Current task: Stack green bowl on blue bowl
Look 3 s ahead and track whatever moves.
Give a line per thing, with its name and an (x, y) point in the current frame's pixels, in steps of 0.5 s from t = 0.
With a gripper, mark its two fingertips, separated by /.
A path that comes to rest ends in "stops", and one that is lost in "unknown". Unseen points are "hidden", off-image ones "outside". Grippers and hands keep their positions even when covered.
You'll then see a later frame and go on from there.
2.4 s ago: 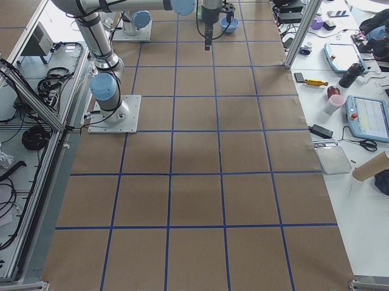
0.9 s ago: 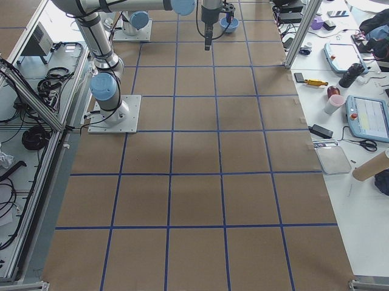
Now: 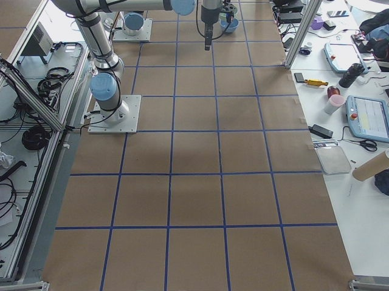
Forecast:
green bowl: (229, 12) (229, 16) (229, 20) stops
right gripper: (227, 8)/(227, 6) (228, 12)/(228, 10) (228, 17)/(228, 14) outside outside outside outside

